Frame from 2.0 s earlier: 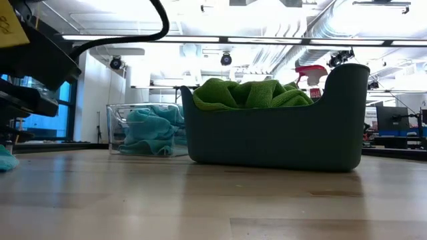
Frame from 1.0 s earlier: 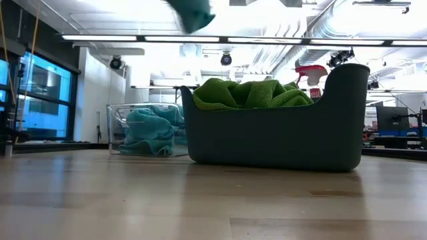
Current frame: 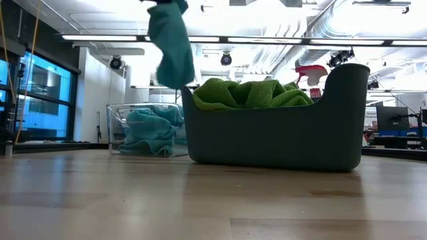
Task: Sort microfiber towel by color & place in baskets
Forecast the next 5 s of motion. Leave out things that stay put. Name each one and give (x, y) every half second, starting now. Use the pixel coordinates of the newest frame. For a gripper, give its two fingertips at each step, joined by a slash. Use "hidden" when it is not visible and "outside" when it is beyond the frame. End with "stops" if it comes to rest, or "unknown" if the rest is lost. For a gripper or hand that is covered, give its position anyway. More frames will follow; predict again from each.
teal microfiber towel: (171, 44) (161, 79) (162, 99) (160, 112) (157, 123) (151, 119) (144, 116) stops
robot's left gripper: (170, 1)/(170, 1) (162, 49)/(162, 49) (167, 88)/(167, 88) (166, 121)/(166, 121) (159, 147)/(159, 146) (155, 125)/(158, 121) (146, 86)/(148, 77) (154, 47)/(155, 37) outside outside outside

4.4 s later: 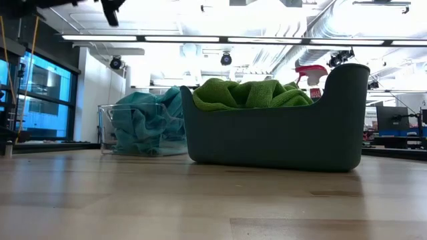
robot's left gripper: outside outside (120, 11)/(120, 11) (124, 30)/(124, 30) (124, 32)/(124, 32) (124, 32)/(124, 32) (124, 31)/(124, 31) (124, 31)/(124, 31) (124, 31)/(124, 31) (117, 31)/(117, 31) (106, 53)/(106, 53)
robot's right gripper: outside outside outside outside outside (347, 7)/(347, 7) (343, 42)/(343, 42) (334, 72)/(334, 72) stops

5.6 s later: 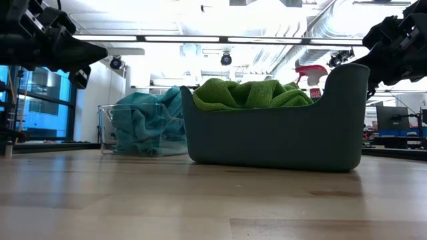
robot's right gripper: (334, 72)/(334, 72) (334, 72)/(334, 72) (338, 56)/(338, 56) (336, 58)/(336, 58) stops

